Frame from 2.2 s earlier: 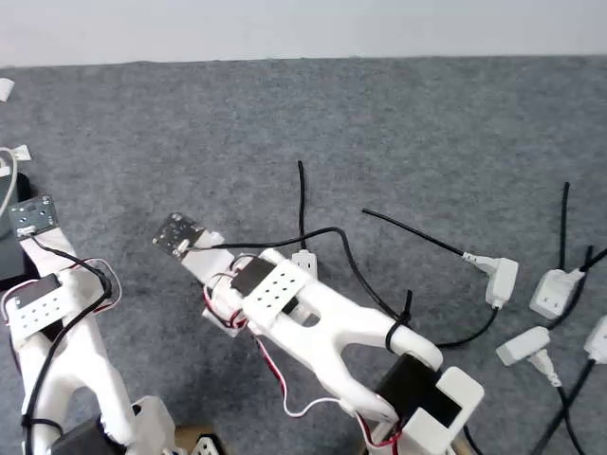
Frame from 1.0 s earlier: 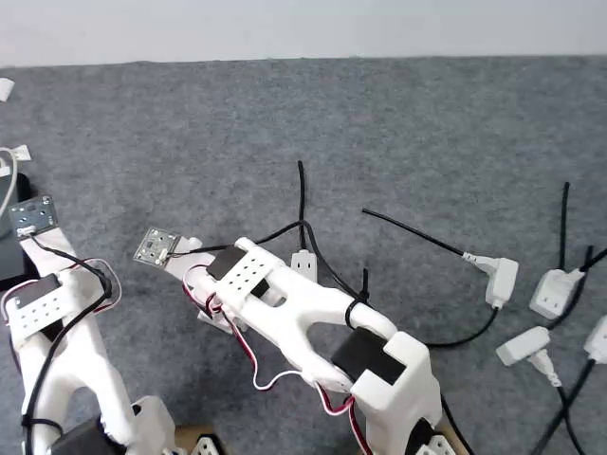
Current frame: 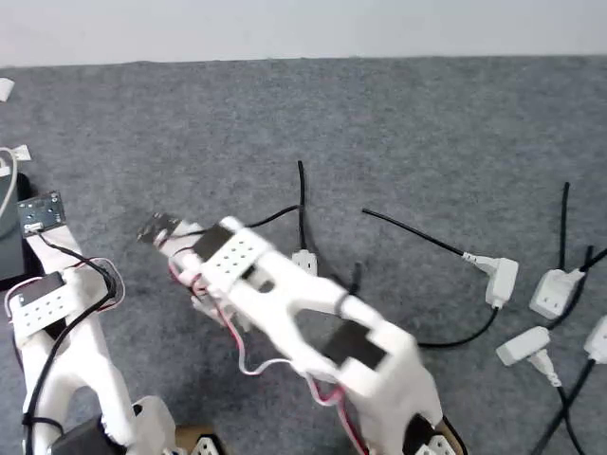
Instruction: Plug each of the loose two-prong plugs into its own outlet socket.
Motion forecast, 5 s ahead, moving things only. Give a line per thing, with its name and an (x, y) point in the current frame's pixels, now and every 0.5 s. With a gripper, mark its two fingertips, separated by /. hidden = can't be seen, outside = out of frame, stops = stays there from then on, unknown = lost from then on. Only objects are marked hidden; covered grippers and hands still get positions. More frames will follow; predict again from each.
white two-prong plug with black cord: hidden (230, 223) (230, 233) (245, 257) (278, 253) (314, 229) (320, 218) hidden hidden hidden hidden
left gripper: (79, 280)/(67, 283) (144, 261)/(133, 260) (201, 271)/(191, 264) (215, 300)/(206, 292) (202, 307)/(192, 300) (179, 297)/(168, 293) stops
right gripper: (226, 278)/(219, 286) (246, 251)/(239, 259) (248, 255)/(240, 262) (246, 261)/(239, 269) (272, 250)/(264, 256) (315, 230)/(305, 233) (324, 232)/(314, 235) (350, 238)/(340, 241) (381, 244)/(370, 246) (402, 248)/(392, 250) (421, 251)/(410, 252)

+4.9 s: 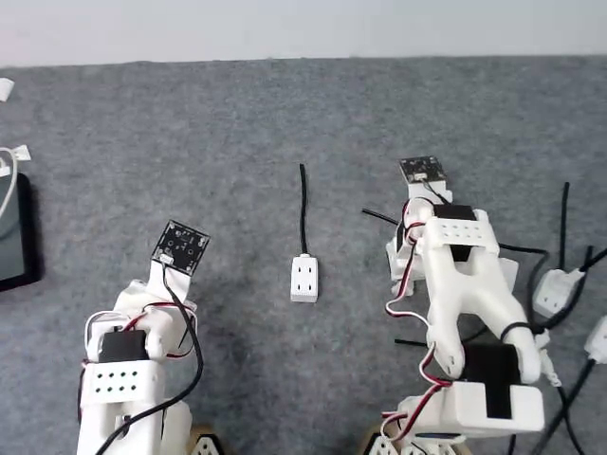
right gripper: (419, 251)/(409, 253) (426, 249)/(416, 249) (423, 253)/(412, 254) (420, 262)/(410, 264) (423, 261)/(412, 264) (433, 260)/(414, 262) (442, 257)/(419, 259) (447, 255)/(422, 256) (446, 259)/(420, 261) (441, 260)/(418, 262) (427, 262)/(416, 264)

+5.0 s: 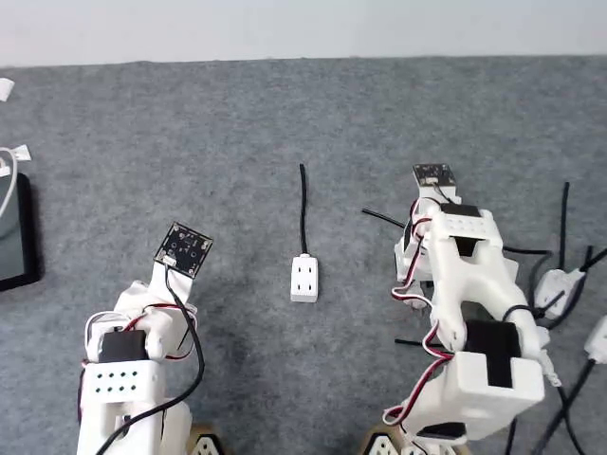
white two-prong plug with black cord: (423, 264) (371, 251) (319, 238) (275, 232) (264, 253) (296, 246) (337, 231) (365, 240) (393, 249) (389, 248) (388, 248)
left gripper: (181, 298)/(170, 293) (191, 290)/(180, 284) (200, 281)/(189, 275) (211, 276)/(201, 269) (228, 282)/(219, 274) (223, 300)/(214, 291) (223, 299)/(214, 290) (219, 299)/(210, 290) (214, 299)/(206, 291) stops
right gripper: (427, 262)/(416, 264) (379, 257)/(369, 261) (331, 253)/(322, 259) (289, 252)/(280, 260) (267, 266)/(259, 275) (292, 252)/(284, 260) (335, 235)/(324, 239) (362, 242)/(352, 244) (390, 249)/(380, 250) (394, 246)/(383, 246) (396, 247)/(385, 248)

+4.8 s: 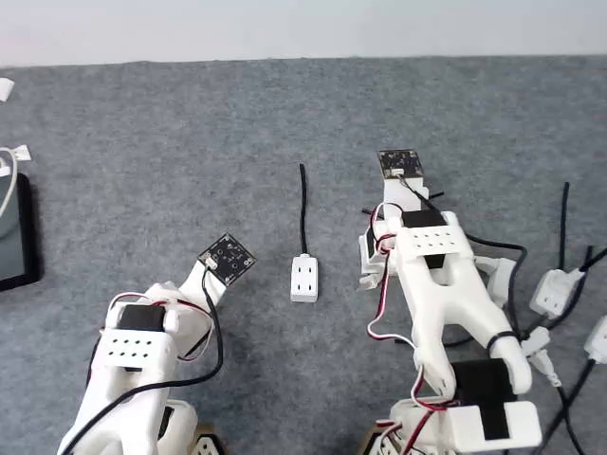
white two-prong plug with black cord: (389, 248) (386, 248) (386, 251) (391, 257) (395, 261) (398, 265) (416, 266) (433, 267) (440, 267) stops
right gripper: (396, 246)/(385, 246) (396, 248)/(385, 249) (392, 250)/(380, 252) (395, 247)/(381, 250) (399, 252)/(386, 254) (392, 270)/(379, 273) (422, 267)/(407, 269) (452, 265)/(435, 264) (465, 264)/(447, 263) stops

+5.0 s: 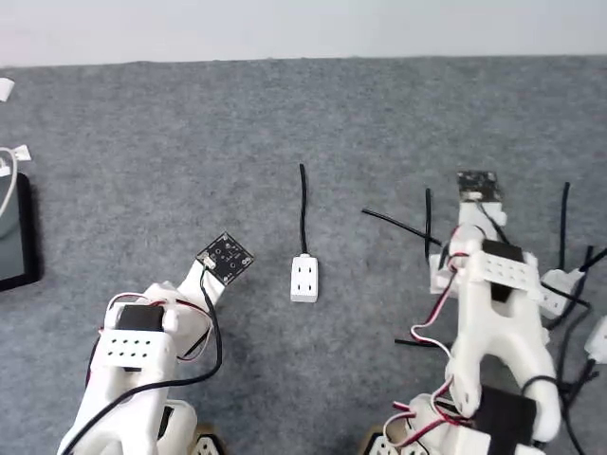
white two-prong plug with black cord: (440, 267) (444, 266) (444, 266) (440, 261) (429, 263) (424, 267) (424, 267) (423, 268) (420, 269) (411, 269) (390, 268)
right gripper: (469, 266)/(448, 266) (477, 271)/(451, 273) (483, 272)/(456, 273) (480, 270)/(458, 271) (459, 271)/(444, 275) (459, 267)/(443, 271) (480, 262)/(458, 263) (482, 261)/(459, 263) (472, 260)/(450, 264) (453, 259)/(434, 266) (420, 259)/(407, 268)

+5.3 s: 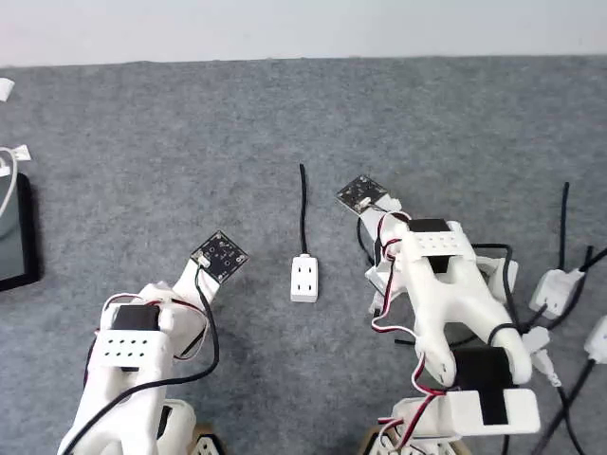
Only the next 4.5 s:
white two-prong plug with black cord: (377, 268) (361, 265) (356, 264) (350, 263) (345, 263) (345, 263) (343, 265) (338, 272) (333, 279) (353, 275)
right gripper: (400, 259)/(389, 270) (379, 260)/(368, 271) (373, 255)/(361, 265) (367, 251)/(354, 258) (364, 248)/(349, 252) (366, 252)/(349, 250) (354, 261)/(335, 259) (351, 265)/(336, 267) (347, 269)/(337, 274) (368, 264)/(357, 268)

